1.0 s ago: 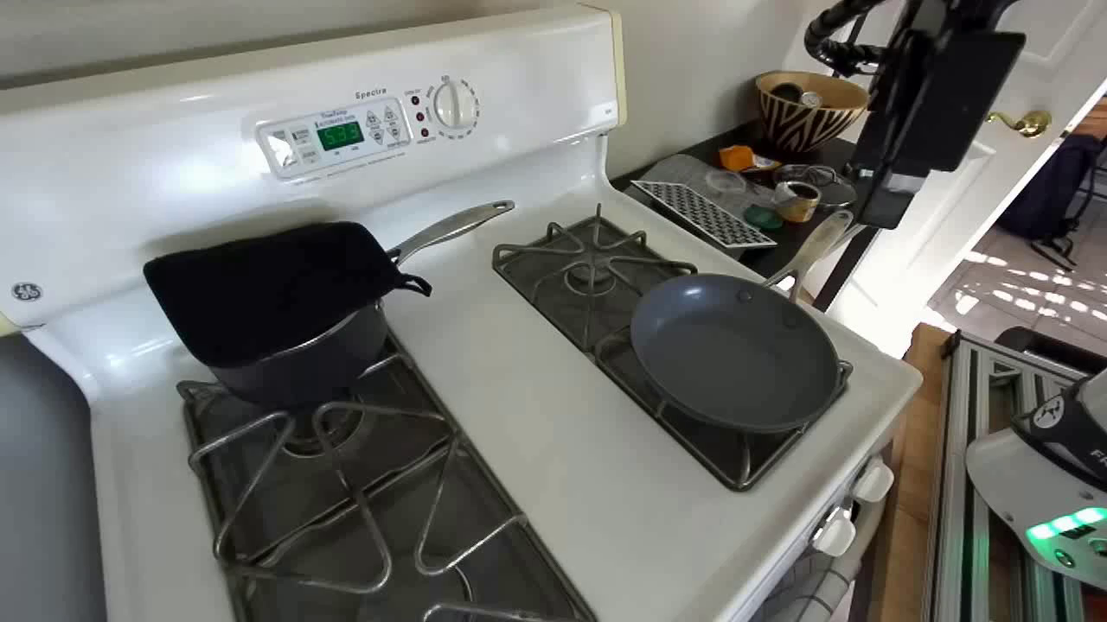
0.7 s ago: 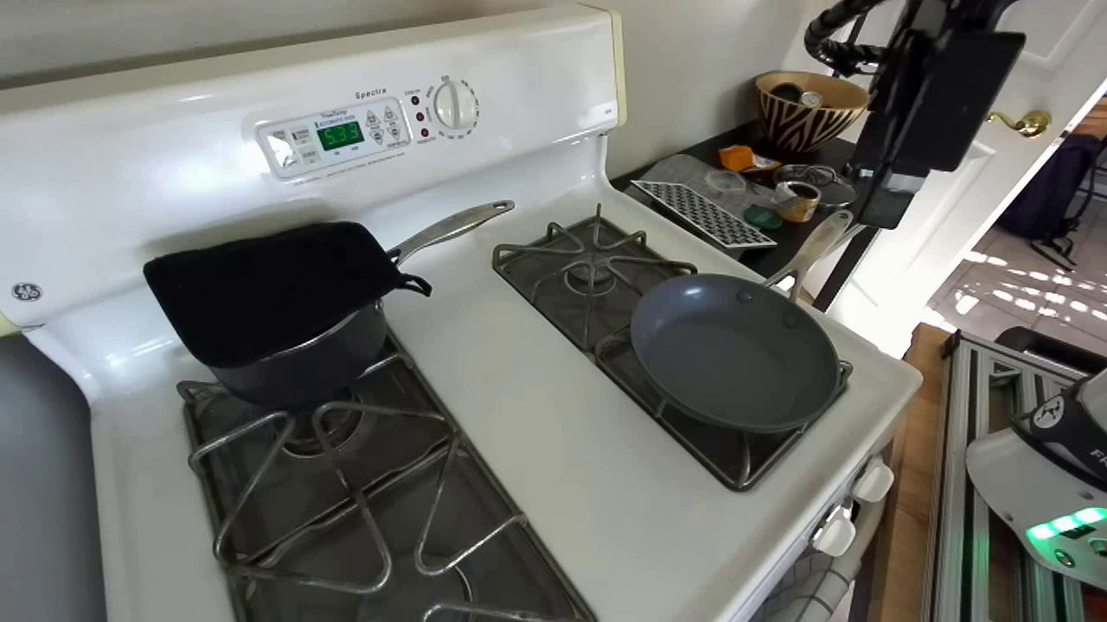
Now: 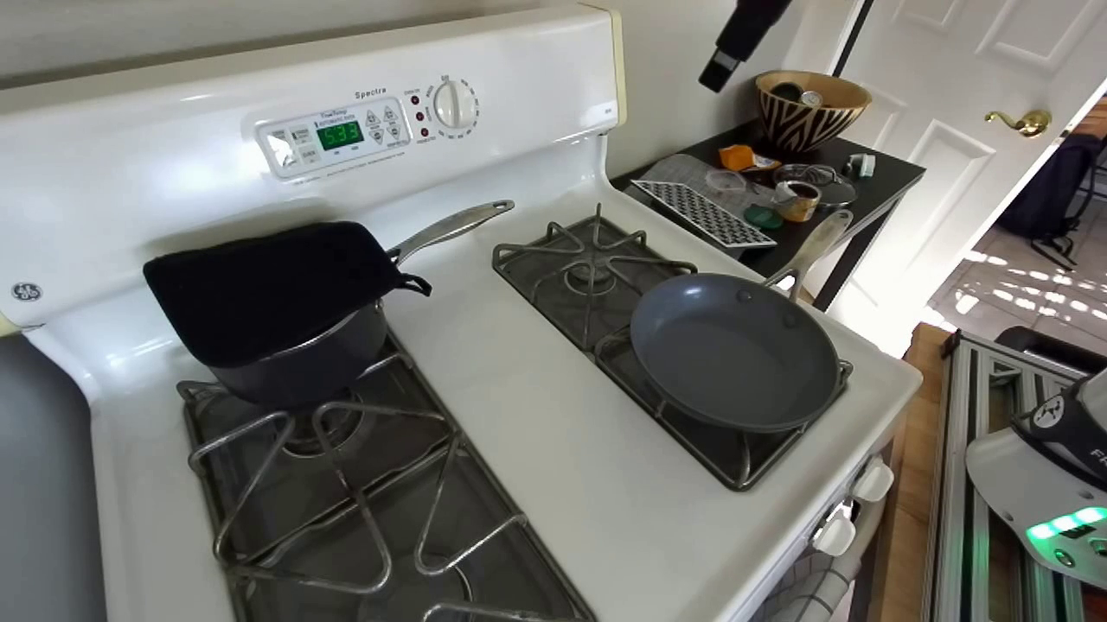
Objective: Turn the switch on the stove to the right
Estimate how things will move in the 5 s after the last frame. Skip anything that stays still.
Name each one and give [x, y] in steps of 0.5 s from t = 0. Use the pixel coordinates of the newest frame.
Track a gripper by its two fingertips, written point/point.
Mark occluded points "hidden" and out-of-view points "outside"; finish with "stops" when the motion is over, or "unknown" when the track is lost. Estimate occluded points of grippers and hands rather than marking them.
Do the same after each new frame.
gripper: [742, 38]/[715, 87] [667, 43]/[619, 79] [610, 49]/[552, 81] [607, 48]/[549, 79] [600, 42]/[542, 70] [545, 55]/[488, 83] [504, 72]/[446, 100] [472, 96]/[443, 111] [459, 101]/[454, 103] stops

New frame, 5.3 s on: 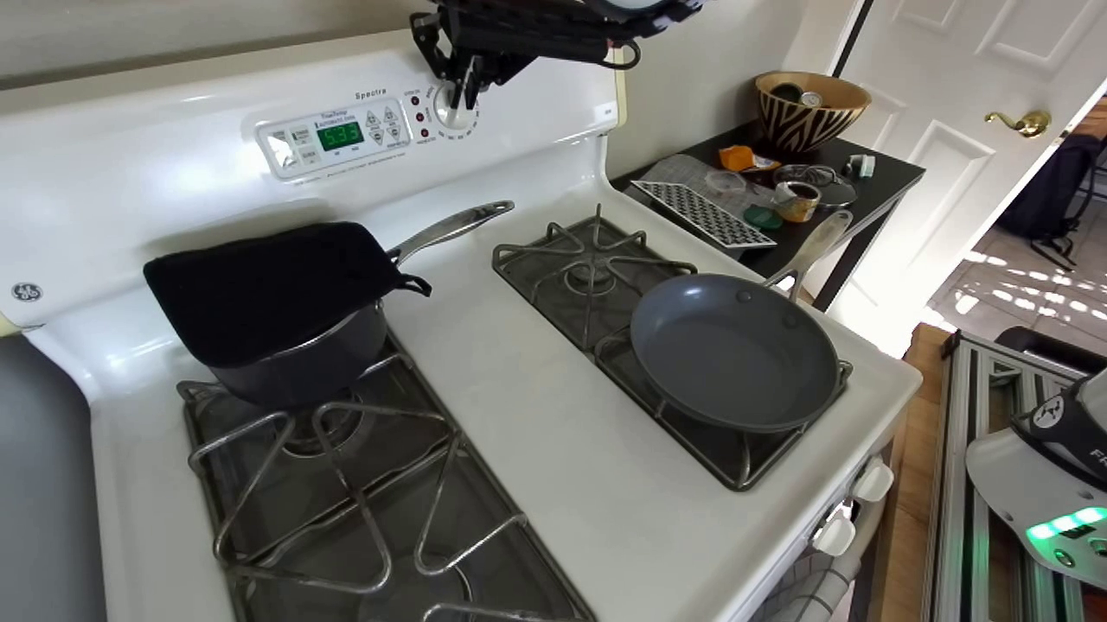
gripper: [463, 103]/[458, 102] [464, 104]/[459, 103] [465, 106]/[460, 103] [466, 107]/[461, 104] [466, 107]/[461, 104] [467, 108]/[460, 103] [503, 133]/[454, 107] [530, 108]/[462, 91] [521, 65]/[450, 62] [515, 52]/[441, 56] [525, 29]/[452, 50]

